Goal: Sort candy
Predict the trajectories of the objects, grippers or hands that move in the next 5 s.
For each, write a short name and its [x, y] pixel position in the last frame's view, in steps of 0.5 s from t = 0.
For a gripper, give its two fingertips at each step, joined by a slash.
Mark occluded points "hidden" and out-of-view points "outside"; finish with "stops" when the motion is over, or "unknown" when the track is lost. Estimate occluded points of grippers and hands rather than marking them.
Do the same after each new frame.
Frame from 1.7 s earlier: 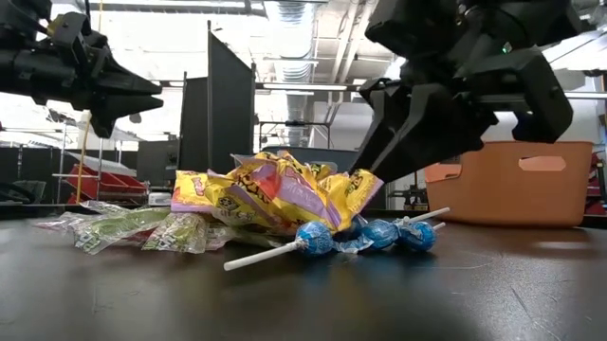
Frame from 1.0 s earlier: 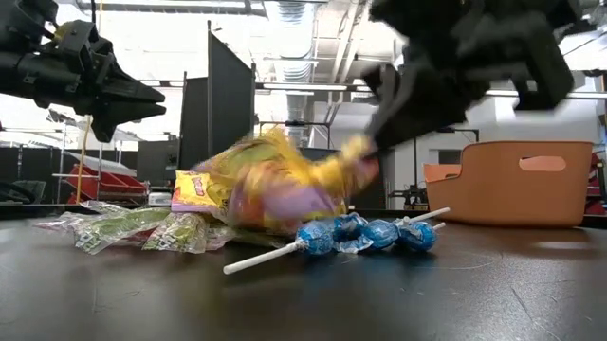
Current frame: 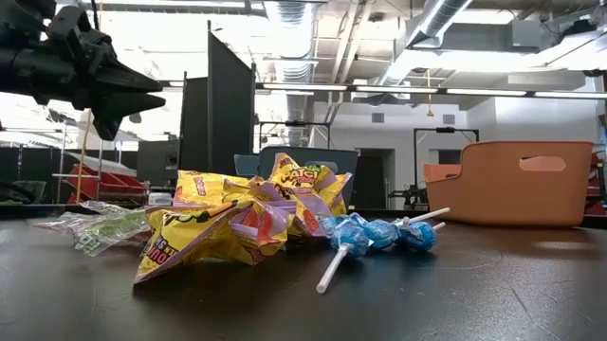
red wrapped candy stick: hidden hidden hidden hidden hidden hidden hidden [199, 148] [259, 45] [276, 78] hidden
robot's left gripper: [164, 99]/[161, 87] [165, 129]/[163, 118] [163, 134]/[154, 127] [173, 156]/[155, 149] [185, 195]/[168, 204] [190, 233]/[173, 240] [170, 240]/[170, 240] [186, 166]/[186, 166] [267, 37]/[267, 37] [273, 85]/[273, 85] [273, 131]/[282, 127]
robot's right gripper: outside outside outside outside outside outside outside outside outside/[575, 39] [564, 37]/[534, 53] [554, 44]/[525, 56]

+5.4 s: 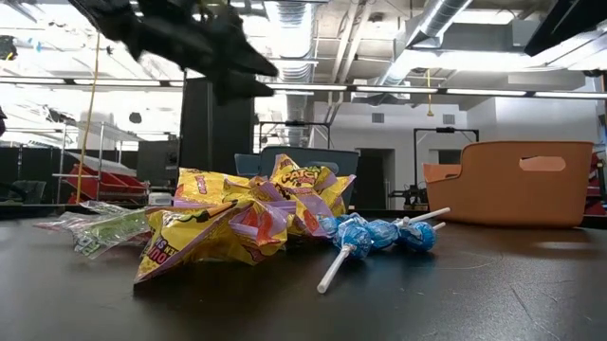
yellow candy packet: [283, 208] [283, 208] [283, 208] [283, 208] [285, 209] [290, 209] [295, 209] stops
yellow candy packet: [214, 192] [214, 192] [214, 192] [214, 192] [222, 190] [235, 185] [248, 181] [240, 193] stops
green wrapped candy stick: [120, 229] [120, 229] [120, 229] [118, 228] [123, 216] [131, 196] [139, 177] [184, 85] [244, 79] [255, 101] hidden
red wrapped candy stick: [93, 229] [93, 229] [93, 229] [93, 229] [95, 230] [99, 231] [104, 232] [107, 230] stops
robot's left gripper: [273, 91]/[276, 73] [167, 111]/[150, 91] [130, 165]/[104, 135] [151, 210]/[142, 192] [156, 236]/[150, 226] [154, 239]/[151, 235] [154, 191]/[154, 191] [183, 74]/[183, 74] [256, 76]/[256, 76] [253, 97]/[253, 97] [266, 119]/[276, 108]
robot's right gripper: [559, 36]/[528, 52] [554, 34]/[525, 52] [548, 37]/[520, 53] [545, 39]/[517, 53] [545, 36]/[517, 52] [545, 36]/[517, 51] [545, 36]/[517, 51] [545, 36]/[517, 51] [546, 36]/[516, 50] [522, 47]/[499, 56] [497, 40]/[478, 51]

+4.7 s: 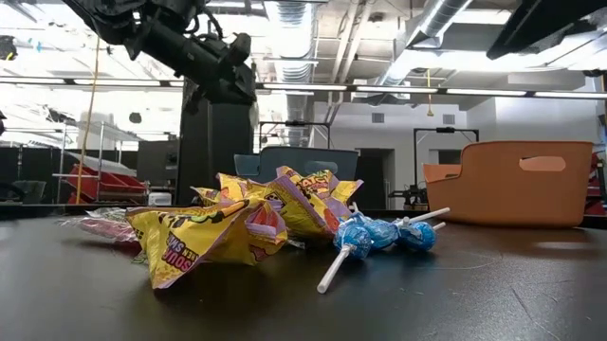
yellow candy packet: [237, 196] [237, 196] [237, 196] [237, 196] [237, 196] [242, 194] [257, 187] [256, 190] [249, 198] stops
red wrapped candy stick: [128, 219] [128, 219] [128, 219] [128, 219] [131, 219] [149, 205] [192, 151] [228, 92] [260, 39] [275, 77] hidden
red wrapped candy stick: [108, 229] [108, 229] [108, 229] [108, 229] [104, 230] [92, 234] stops
robot's left gripper: [254, 100]/[257, 97] [274, 104]/[283, 88] [210, 132]/[200, 116] [172, 147]/[152, 139] [185, 214]/[170, 219] [175, 227]/[169, 228] [183, 170]/[182, 170] outside [259, 43]/[259, 43] [274, 102]/[276, 100] [284, 99]/[292, 78]
robot's right gripper: [507, 48]/[488, 57] [509, 33]/[486, 47] [522, 25]/[495, 42] [501, 36]/[482, 50] [502, 37]/[482, 49] [502, 36]/[482, 49] [502, 35]/[482, 49] [502, 35]/[482, 48] [496, 37]/[476, 48] [488, 39]/[469, 49] [499, 30]/[476, 43]

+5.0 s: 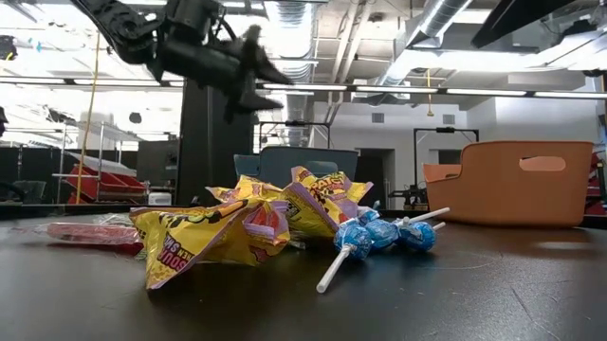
robot's left gripper: [284, 102]/[293, 83] [227, 117]/[226, 103] [198, 182]/[196, 178] [204, 213]/[205, 214] [206, 212]/[207, 212] [222, 150]/[224, 141] [217, 75]/[216, 60] [211, 81]/[210, 68] stops
robot's right gripper: [497, 31]/[475, 44] [504, 25]/[480, 41] [490, 30]/[471, 44] [490, 29]/[471, 44] [489, 28]/[470, 43] [442, 80]/[407, 82] [428, 195]/[404, 185] [443, 212]/[424, 202] [448, 233]/[430, 221] [435, 240]/[423, 231] [422, 225]/[413, 218]

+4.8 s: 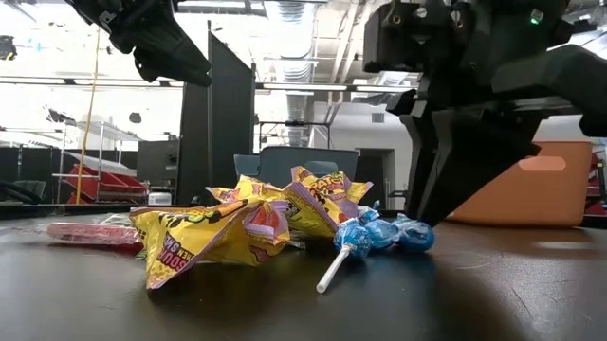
yellow candy packet: [302, 210] [302, 210] [302, 210] [301, 204] [295, 195] [301, 192] [300, 197] stops
blue lollipop: [389, 230] [389, 230] [389, 231] [390, 228] [384, 208] [388, 183] [397, 169] [361, 77] [375, 33] [451, 79] [486, 115]
robot's right gripper: [421, 225]/[410, 217] [432, 227]/[423, 221] [438, 229]/[431, 224] [439, 238]/[439, 238] [428, 206]/[428, 206] [437, 184]/[437, 184] [460, 173]/[460, 173] [394, 95]/[394, 95] [383, 29]/[383, 29] [491, 99]/[491, 99] [507, 123]/[507, 123]

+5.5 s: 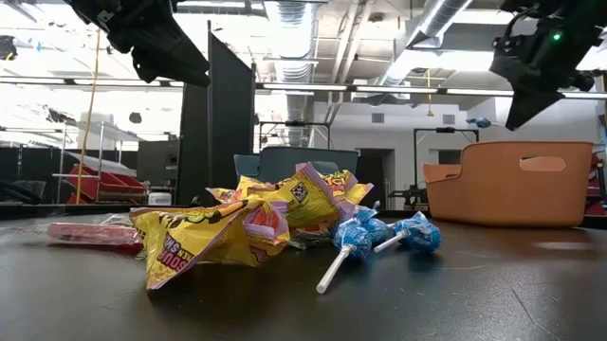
yellow candy packet: [333, 193] [333, 193] [333, 193] [333, 193] [333, 193] [336, 206] [349, 200] [323, 62] [574, 2] hidden hidden
robot's right gripper: [509, 127]/[509, 127] [505, 131]/[517, 130] [440, 70]/[446, 82] [422, 73]/[416, 85] [330, 143]/[334, 137] [330, 204]/[330, 193] [338, 187]/[338, 187] [315, 38]/[315, 38] outside outside outside

